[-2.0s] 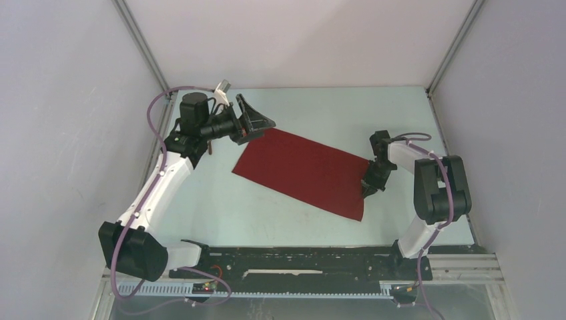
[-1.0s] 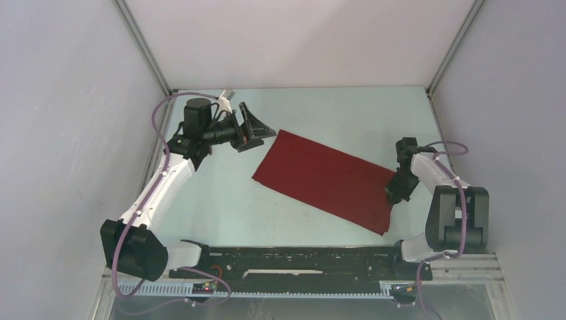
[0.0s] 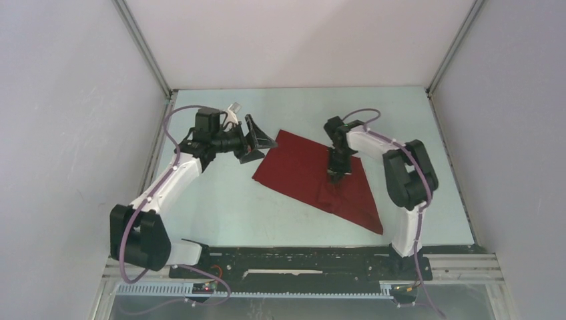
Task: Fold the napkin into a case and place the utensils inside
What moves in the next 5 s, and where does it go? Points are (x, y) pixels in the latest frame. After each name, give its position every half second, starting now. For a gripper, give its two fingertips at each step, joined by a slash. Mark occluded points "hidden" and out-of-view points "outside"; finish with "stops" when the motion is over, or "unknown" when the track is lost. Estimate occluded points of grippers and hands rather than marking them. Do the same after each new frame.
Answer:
robot's left gripper: (265, 155)/(277, 145) (270, 165)/(283, 153) (268, 171)/(280, 160) (266, 174)/(278, 163) (266, 172)/(278, 162) (262, 169)/(271, 164) (266, 174)/(271, 171) (264, 176)/(268, 172) stops
robot's right gripper: (334, 182)/(334, 182) (342, 175)/(362, 181) (346, 164)/(362, 174) (321, 171)/(338, 178) (323, 171)/(339, 176) (315, 175)/(329, 171) (325, 173)/(336, 168) (389, 160)/(391, 160) (335, 174)/(345, 173) (330, 181)/(338, 178) (344, 173)/(344, 173)

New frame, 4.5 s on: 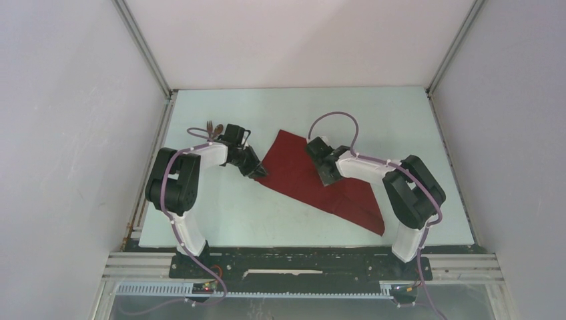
robot's left gripper: (265, 175)/(267, 174) (265, 175)/(266, 174) (265, 176)/(266, 175) (265, 176)/(266, 175) (265, 176)/(266, 175) (265, 176)/(266, 175) (265, 175)/(266, 175) (261, 174)/(269, 169) (248, 177)/(260, 172) (253, 182)/(261, 179) (260, 181)/(261, 180)
robot's right gripper: (332, 180)/(339, 177) (347, 172)/(347, 172) (387, 158)/(387, 158) (389, 166)/(406, 170) (369, 173)/(383, 186) (378, 161)/(386, 175) (392, 167)/(392, 167) (393, 160)/(403, 174) (366, 188)/(380, 201) (366, 199)/(380, 211) (361, 199)/(362, 200)

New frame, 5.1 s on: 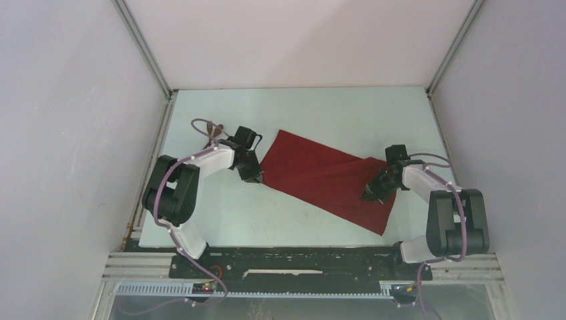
robot's left gripper: (260, 181)/(261, 181) (271, 132)/(279, 128) (252, 176)/(263, 173) (252, 177)/(261, 174) (251, 176)/(260, 173) (246, 176)/(258, 172) (247, 180)/(260, 175) (250, 181)/(259, 177) (259, 176)/(259, 176) (255, 168)/(255, 168) (243, 186)/(258, 179)
robot's right gripper: (361, 199)/(361, 199) (369, 150)/(376, 159) (375, 217)/(386, 229) (377, 223)/(385, 234) (376, 227)/(383, 237) (379, 226)/(379, 226) (380, 225)/(380, 225) (380, 226)/(380, 226) (380, 222)/(380, 222) (380, 211)/(380, 211) (379, 213)/(379, 213)

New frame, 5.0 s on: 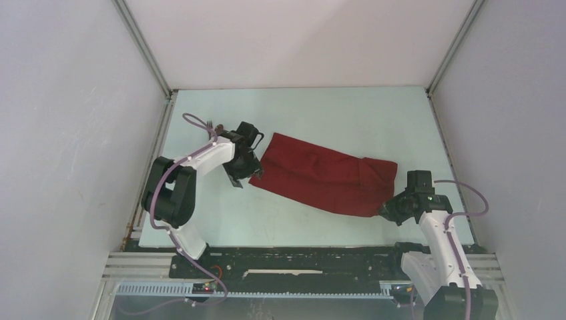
dark red napkin: (325, 176) (325, 176) (325, 172) (319, 149) (314, 188) (325, 175) (327, 162) (326, 177) (326, 183) stops
robot's left gripper: (242, 186)/(257, 178) (250, 185)/(259, 180) (256, 169)/(256, 169) (224, 99)/(224, 99) (186, 83)/(186, 83) (266, 90)/(266, 90) (275, 101)/(275, 101) (264, 151)/(264, 151) (259, 197)/(259, 197) stops
robot's right gripper: (379, 213)/(379, 213) (379, 213)/(379, 213) (379, 205)/(379, 205) (410, 154)/(410, 154) (443, 161)/(443, 161) (402, 116)/(402, 116) (389, 117)/(389, 117) (385, 169)/(385, 169) (389, 202)/(389, 202) (391, 212)/(391, 212) (392, 220)/(392, 220)

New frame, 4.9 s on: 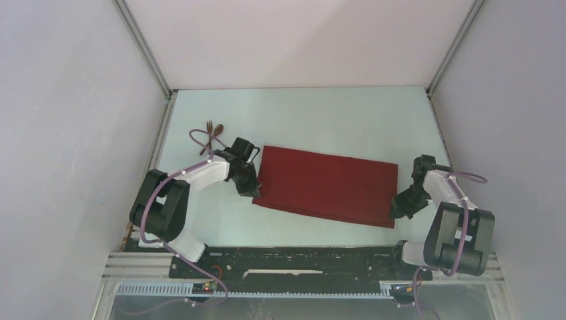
robot's left gripper: (259, 195)/(259, 195) (259, 198)/(259, 198) (259, 199)/(259, 199) (258, 198)/(258, 198) (257, 202)/(257, 202) (250, 193)/(260, 189) (268, 191)/(276, 186) (268, 191)/(277, 185) (268, 190)/(277, 185) (276, 175)/(285, 169) (287, 157)/(293, 147)
robot's right gripper: (392, 219)/(392, 219) (393, 223)/(393, 223) (391, 229)/(391, 229) (391, 228)/(391, 228) (391, 227)/(391, 227) (394, 205)/(407, 222) (376, 192)/(391, 209) (378, 207)/(393, 225) (383, 219)/(399, 238) (376, 183)/(392, 200) (365, 161)/(373, 177)

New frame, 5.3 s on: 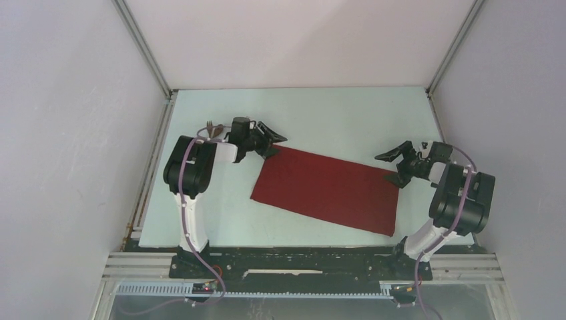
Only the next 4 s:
robot's left gripper: (281, 150)/(286, 139) (288, 143)/(293, 132) (283, 137)/(288, 127) (288, 139)/(296, 130) (286, 147)/(294, 139) (277, 145)/(284, 136) (273, 143)/(280, 133) (267, 150)/(276, 140) (255, 159)/(266, 150)
robot's right gripper: (376, 157)/(382, 175) (377, 155)/(383, 172) (384, 152)/(393, 170) (393, 189)/(409, 205) (386, 197)/(403, 208) (383, 200)/(398, 209) (384, 203)/(386, 204) (385, 203)/(385, 203) (388, 199)/(388, 199)

